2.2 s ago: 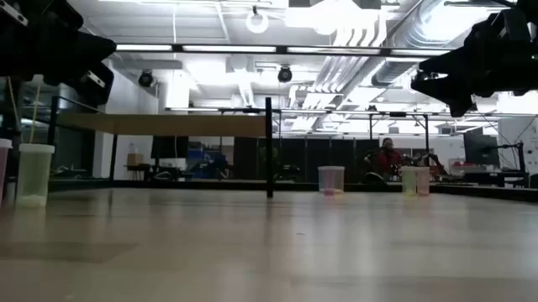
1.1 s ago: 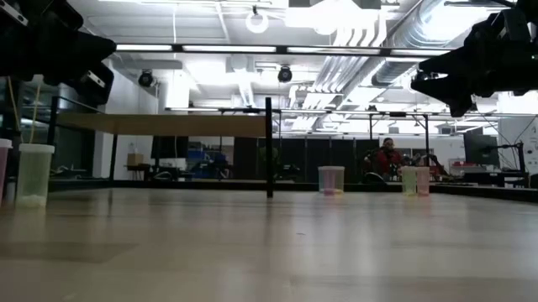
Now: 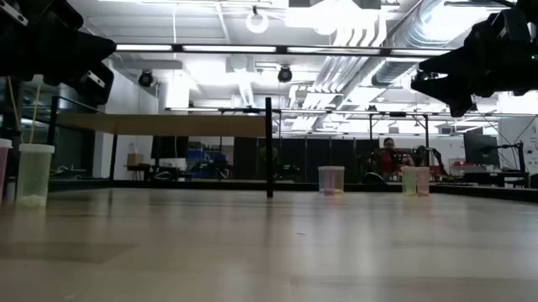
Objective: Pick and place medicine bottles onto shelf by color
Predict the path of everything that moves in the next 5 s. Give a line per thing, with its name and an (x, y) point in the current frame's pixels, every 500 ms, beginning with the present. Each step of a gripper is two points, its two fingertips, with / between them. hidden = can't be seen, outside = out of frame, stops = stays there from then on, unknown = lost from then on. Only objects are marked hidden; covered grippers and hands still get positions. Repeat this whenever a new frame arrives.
robot's left gripper: (111, 45)/(111, 45) (111, 46)/(111, 45) (111, 46)/(111, 45) (111, 45)/(111, 45) (111, 45)/(111, 45) (111, 45)/(111, 45) (111, 45)/(111, 45) (111, 45)/(111, 45) (111, 45)/(111, 45) (123, 34)/(123, 34) (155, 50)/(154, 41)
robot's right gripper: (418, 69)/(410, 87) (418, 69)/(410, 87) (418, 69)/(410, 87) (418, 69)/(410, 87) (418, 69)/(410, 87) (418, 69)/(410, 87) (418, 69)/(410, 87) (411, 59)/(412, 78) (398, 72)/(409, 83) (410, 113)/(426, 116) (399, 113)/(414, 117)

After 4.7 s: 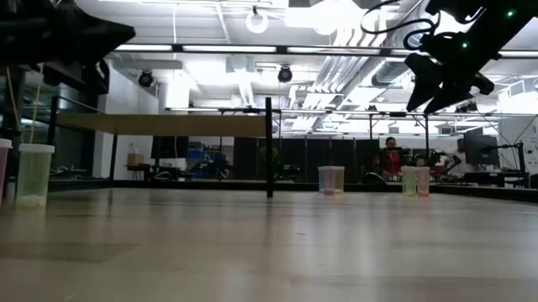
yellow medicine bottle: (409, 181) (409, 181) (409, 181) (409, 181) (409, 181) (409, 181) (409, 181) (355, 100) (290, 67) (263, 73) (263, 94)
robot's left gripper: (134, 31)/(134, 31) (166, 55)/(167, 42) (173, 57)/(173, 39) (171, 53)/(169, 33) (171, 53)/(169, 33) (171, 53)/(169, 33) (171, 53)/(169, 33) (171, 53)/(169, 32) (174, 40)/(172, 17) stops
robot's right gripper: (407, 111)/(423, 114) (398, 127)/(414, 130) (396, 152)/(413, 153) (396, 167)/(413, 166) (397, 175)/(414, 173) (397, 175)/(412, 174) (401, 175)/(409, 174) (352, 95)/(357, 99) (283, 39)/(287, 41) (250, 83)/(254, 84) (256, 93)/(260, 94)

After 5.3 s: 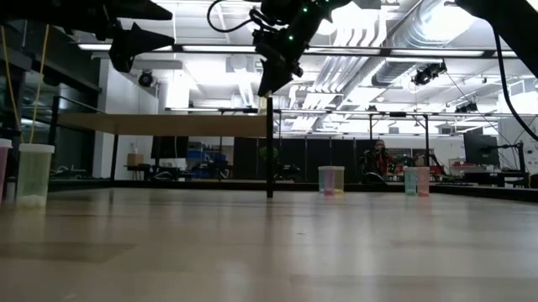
robot's right gripper: (260, 96)/(263, 97) (260, 106)/(264, 107) (256, 104)/(261, 105) (260, 90)/(269, 93) (309, 77)/(313, 83) (360, 69)/(363, 80) (362, 86)/(370, 94) (338, 144)/(351, 149) (333, 163)/(349, 168) (331, 161)/(348, 167) (327, 167)/(344, 174)

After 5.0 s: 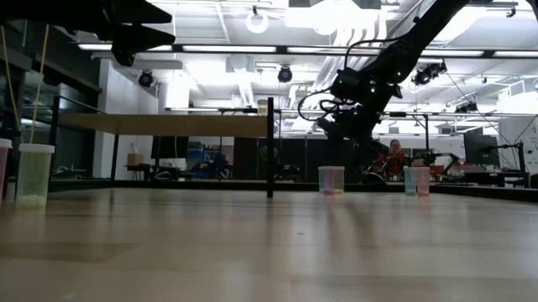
yellow medicine bottle: (338, 180) (340, 180) (343, 180) (346, 180) (347, 180) (349, 152) (312, 66) (262, 81) (261, 105) stops
robot's right gripper: (327, 167)/(344, 174) (331, 170)/(349, 176) (337, 173)/(354, 177) (340, 174)/(352, 176) (342, 175)/(350, 176) (343, 143)/(349, 144) (309, 56)/(313, 60) (261, 71)/(264, 74) (261, 95)/(264, 97) stops

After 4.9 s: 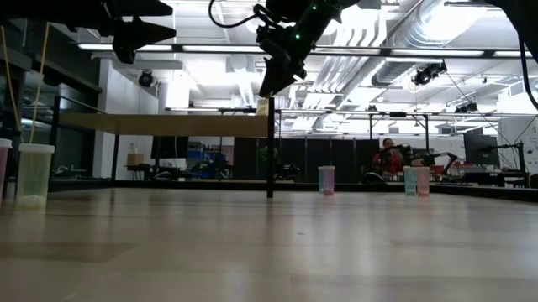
robot's left gripper: (176, 31)/(172, 12) (176, 31)/(172, 12) (176, 31)/(172, 12) (176, 31)/(172, 11) (176, 23)/(171, 4) (176, 25)/(172, 7) (176, 24)/(172, 7) (175, 68)/(171, 56) (115, 116)/(110, 99) (57, 128)/(69, 119) (43, 138)/(55, 130)
robot's right gripper: (261, 96)/(265, 98) (260, 96)/(265, 98) (267, 93)/(271, 96) (320, 98)/(321, 102) (362, 59)/(360, 69) (370, 39)/(367, 50) (370, 39)/(367, 50) (369, 40)/(366, 51) (368, 58)/(368, 69) stops

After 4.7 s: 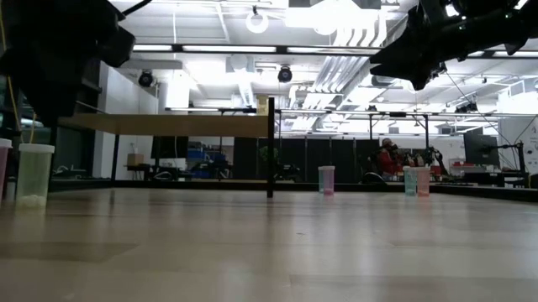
yellow medicine bottle: (34, 176) (34, 176) (34, 176) (34, 176) (32, 176) (54, 162) (210, 53) (253, 55) (258, 39) (260, 35) (260, 35)
robot's left gripper: (51, 127)/(64, 118) (35, 149)/(45, 145) (36, 160)/(45, 160) (33, 160)/(38, 160) (31, 160)/(35, 159) (58, 144)/(61, 142) (206, 46)/(211, 38) (248, 46)/(252, 40) (250, 31)/(253, 24) stops
robot's right gripper: (369, 62)/(369, 72) (369, 62)/(369, 72) (369, 62)/(369, 72) (369, 62)/(369, 72) (369, 62)/(369, 72) (369, 63)/(369, 73) (369, 62)/(369, 73) (361, 57)/(361, 68) (323, 30)/(322, 37) (281, 28)/(281, 28) (272, 42)/(272, 42)

